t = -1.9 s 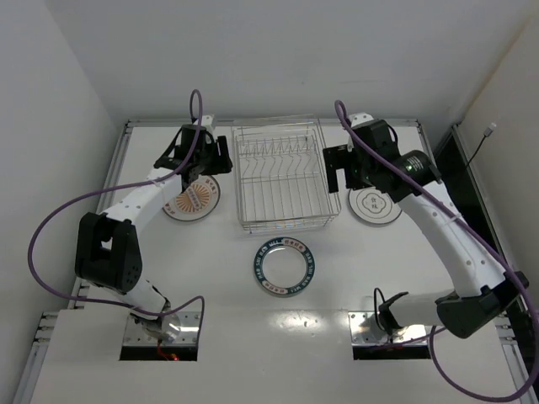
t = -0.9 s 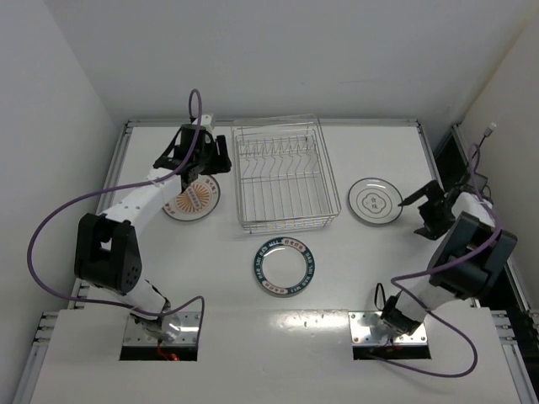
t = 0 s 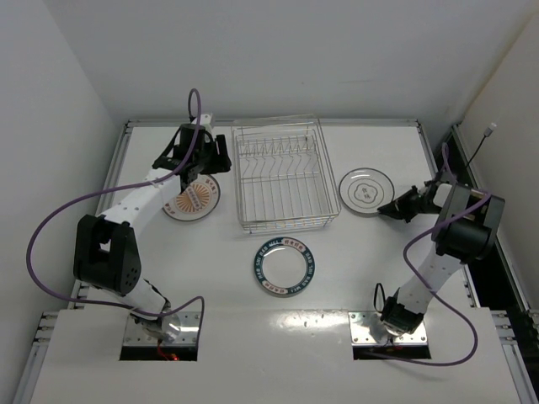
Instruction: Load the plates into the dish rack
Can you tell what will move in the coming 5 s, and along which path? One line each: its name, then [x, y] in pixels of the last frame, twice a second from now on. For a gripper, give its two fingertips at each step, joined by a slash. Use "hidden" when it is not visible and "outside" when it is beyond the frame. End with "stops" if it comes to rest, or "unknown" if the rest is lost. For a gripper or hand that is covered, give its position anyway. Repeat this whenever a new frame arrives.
white plate with thin dark rim: [366, 191] [388, 156] [342, 114] [329, 125] [320, 131] [317, 131] [309, 151] [313, 147] stops
robot's right gripper: [380, 210]/[380, 210] [401, 170]/[401, 170] [356, 121]/[356, 121] [340, 135]/[340, 135] [333, 131]/[333, 131] [331, 132]/[331, 132] [320, 155]/[323, 155] [319, 169]/[346, 170] [311, 268]/[329, 280] [298, 251]/[317, 263] [300, 261]/[320, 273]

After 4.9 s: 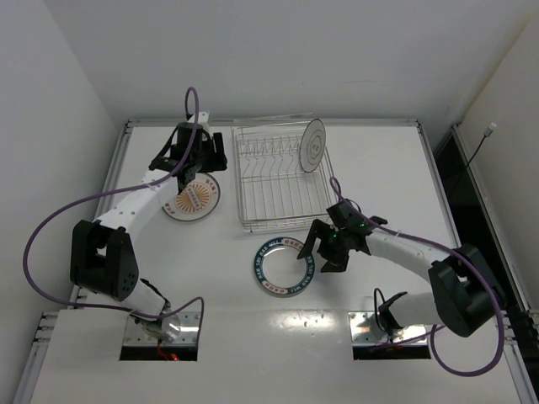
plate with green lettered rim: [284, 266] [280, 264] [269, 260] [289, 206] [312, 157] [320, 133] [308, 139] [309, 137] [318, 133] [313, 143] [307, 149]
robot's right gripper: [300, 258]/[319, 269] [297, 271]/[307, 278] [292, 272]/[292, 272] [298, 241]/[298, 241] [337, 134]/[337, 134] [331, 123]/[331, 123] [321, 131]/[321, 131] [324, 127]/[324, 127] [333, 122]/[333, 122] [331, 127]/[331, 127] [319, 142]/[319, 142]

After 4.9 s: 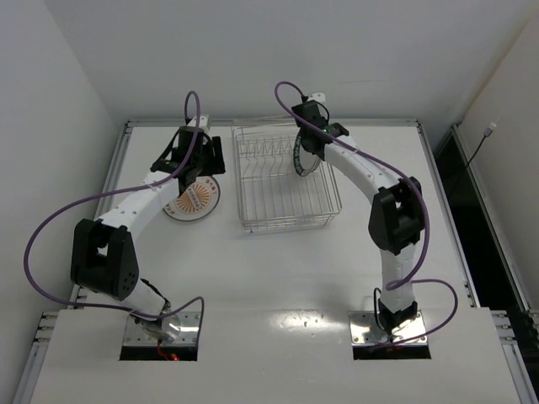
plate with orange sunburst: [191, 197] [191, 197] [191, 197] [186, 195] [180, 194] [196, 165] [233, 126] [288, 113] [294, 129] [291, 134] [293, 142]
robot's left gripper: [208, 165]/[223, 164] [205, 174]/[220, 173] [208, 197]/[222, 197] [214, 195]/[216, 196] [206, 193]/[208, 193] [204, 162]/[204, 162] [234, 95]/[234, 95] [290, 105]/[290, 105] [296, 115]/[296, 115] [293, 121]/[293, 121] [292, 135]/[293, 135]
robot's right gripper: [320, 142]/[320, 142] [308, 145]/[327, 143] [317, 139]/[343, 138] [315, 146]/[343, 145] [320, 144]/[349, 143] [324, 144]/[353, 144] [332, 149]/[364, 149] [340, 162]/[372, 162] [343, 165]/[376, 166] stops

